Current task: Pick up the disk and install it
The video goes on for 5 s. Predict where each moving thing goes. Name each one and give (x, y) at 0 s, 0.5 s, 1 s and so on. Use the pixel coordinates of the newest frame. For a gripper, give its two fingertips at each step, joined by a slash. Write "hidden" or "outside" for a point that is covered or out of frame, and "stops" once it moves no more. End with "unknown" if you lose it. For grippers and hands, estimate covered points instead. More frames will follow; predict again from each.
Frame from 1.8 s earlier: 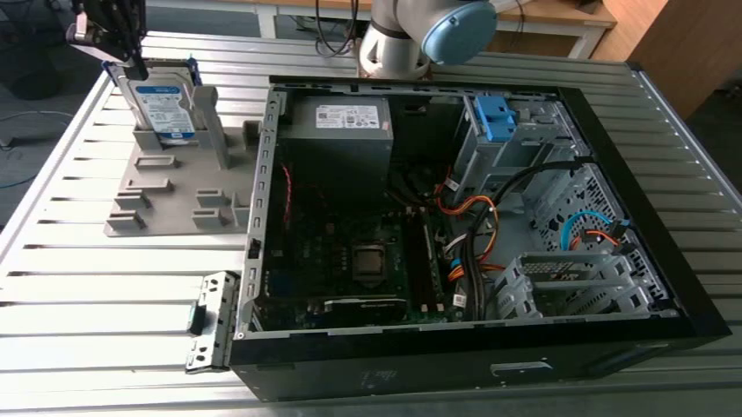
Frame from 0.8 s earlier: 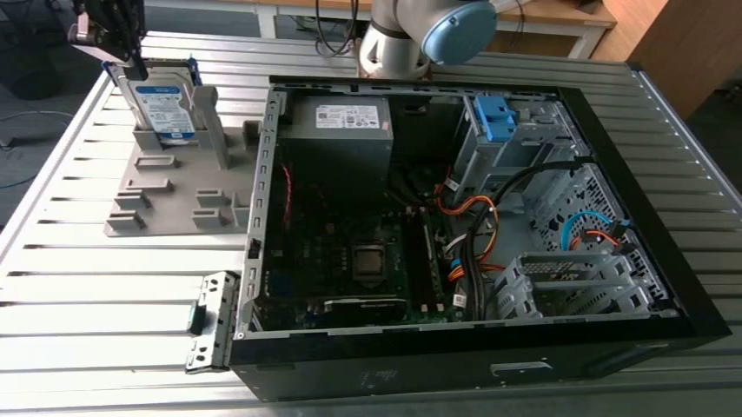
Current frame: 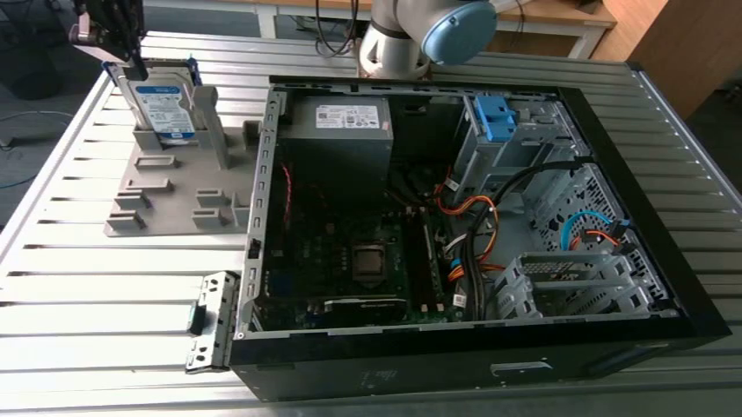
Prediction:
gripper: (139, 81)/(139, 81) (139, 81)/(139, 81) (139, 81)/(139, 81) (139, 81)/(139, 81) (139, 81)/(139, 81) (141, 78)/(138, 84) (143, 73)/(135, 88) (144, 68)/(132, 91) (144, 66)/(132, 92) (146, 64)/(134, 90) (149, 58)/(138, 86)

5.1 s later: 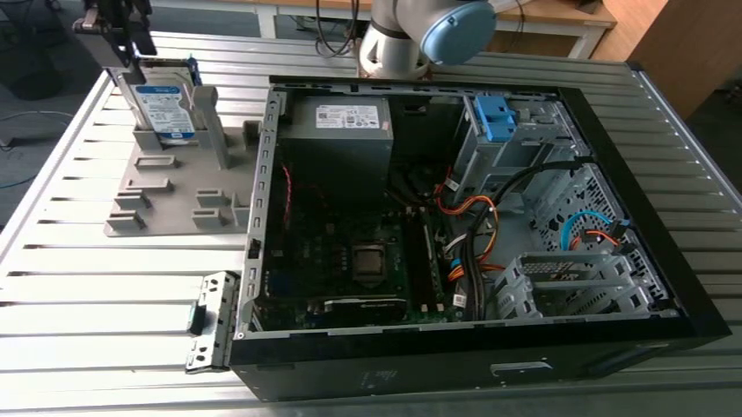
gripper: (149, 58)/(138, 85) (151, 58)/(140, 83) (153, 58)/(142, 83) (153, 57)/(143, 83) (149, 60)/(139, 85) (149, 64)/(139, 90) (151, 70)/(142, 95) (153, 75)/(144, 100) stops

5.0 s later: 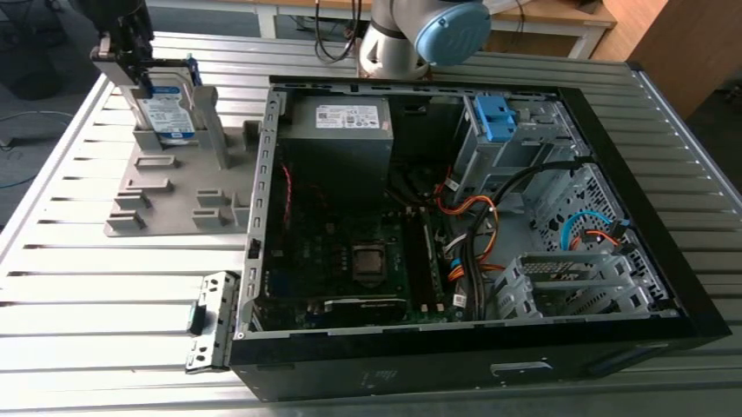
hard disk in blue caddy: (163, 103) (165, 101) (166, 101) (166, 101) (165, 99) (164, 97) (164, 95) (163, 93) stops
gripper: (153, 76)/(145, 101) (152, 83)/(147, 97) (152, 84)/(147, 96) (152, 84)/(148, 96) (151, 82)/(147, 95) (150, 80)/(146, 92) (149, 77)/(145, 90) (149, 76)/(144, 89) stops

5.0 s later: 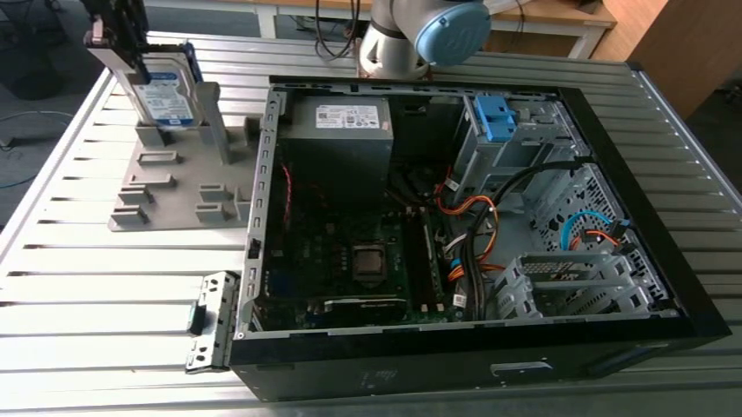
hard disk in blue caddy: (161, 88) (160, 86) (160, 84) (159, 82) (158, 81) (158, 79) (157, 78) stops
gripper: (146, 71)/(142, 84) (145, 69)/(141, 82) (145, 68)/(140, 80) (144, 66)/(139, 79) (143, 64)/(138, 76) (142, 62)/(137, 75) (142, 61)/(137, 73) (141, 59)/(136, 72) stops

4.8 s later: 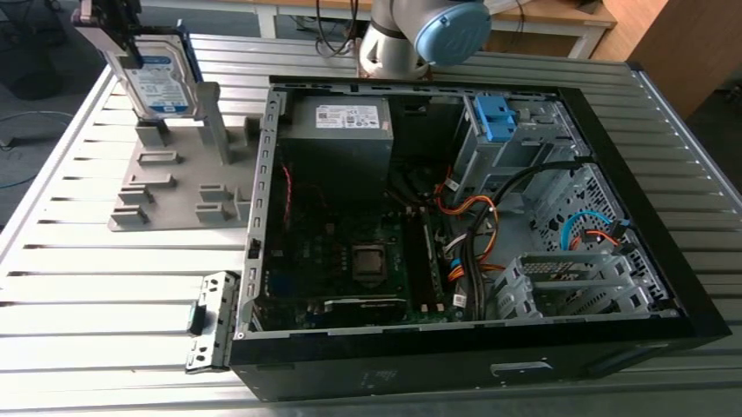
hard disk in blue caddy: (155, 73) (155, 71) (154, 69) (153, 67) (153, 66) (152, 64) (152, 63) (151, 61) stops
gripper: (140, 56)/(135, 69) (139, 54)/(134, 67) (138, 53)/(133, 65) (137, 51)/(132, 64) (137, 50)/(132, 62) (136, 48)/(131, 61) (135, 46)/(130, 59) (134, 44)/(129, 57) (134, 42)/(128, 55) stops

